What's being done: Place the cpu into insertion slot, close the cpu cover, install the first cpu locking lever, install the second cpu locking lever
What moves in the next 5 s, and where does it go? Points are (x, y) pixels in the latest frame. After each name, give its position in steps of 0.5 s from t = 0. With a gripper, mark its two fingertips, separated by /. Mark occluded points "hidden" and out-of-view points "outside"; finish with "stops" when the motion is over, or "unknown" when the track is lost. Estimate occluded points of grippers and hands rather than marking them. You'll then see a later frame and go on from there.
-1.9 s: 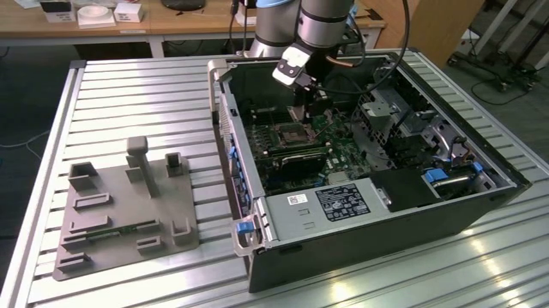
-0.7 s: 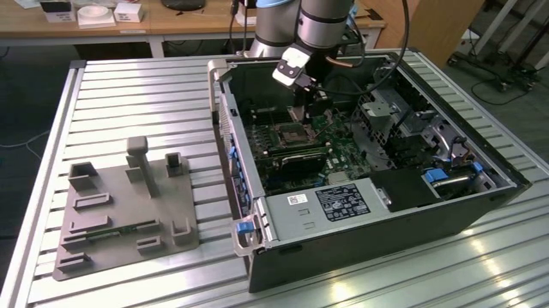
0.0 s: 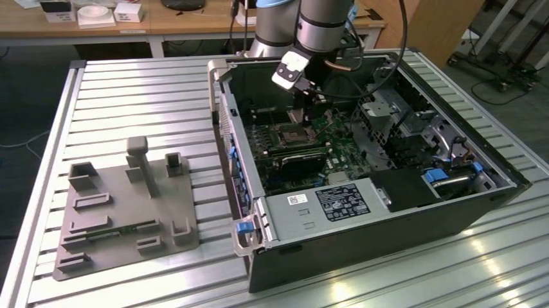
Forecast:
silver square CPU: (298, 116) (297, 118) (297, 119) (297, 120) (297, 121) (297, 122) (296, 123) stops
gripper: (306, 128)/(299, 114) (305, 130)/(297, 116) (304, 131)/(297, 118) (304, 132)/(297, 118) (303, 133)/(296, 119) (303, 134)/(296, 120) (303, 135)/(296, 121) stops

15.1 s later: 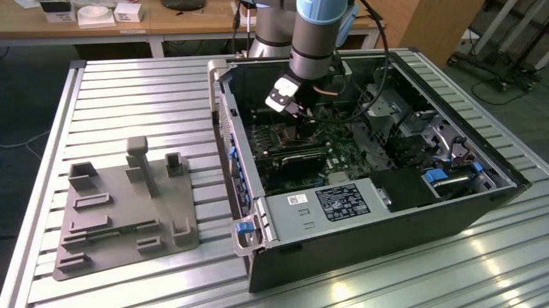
gripper: (299, 143)/(292, 128) (299, 144)/(292, 129) (300, 144)/(293, 129) (301, 144)/(293, 128) (301, 143)/(294, 128) (302, 142)/(294, 126) (302, 139)/(295, 124) (303, 137)/(295, 121) (303, 134)/(296, 121) (301, 131)/(298, 125) (299, 128)/(299, 128)

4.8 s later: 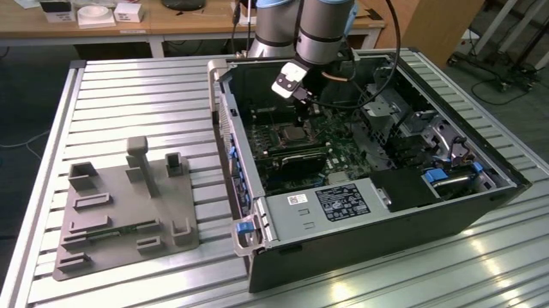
gripper: (300, 129)/(299, 127) (299, 128)/(299, 128) (299, 128)/(299, 128) (299, 128)/(299, 128) (299, 128)/(299, 128) (300, 124)/(300, 123) (302, 122)/(302, 122) (307, 122)/(307, 122) stops

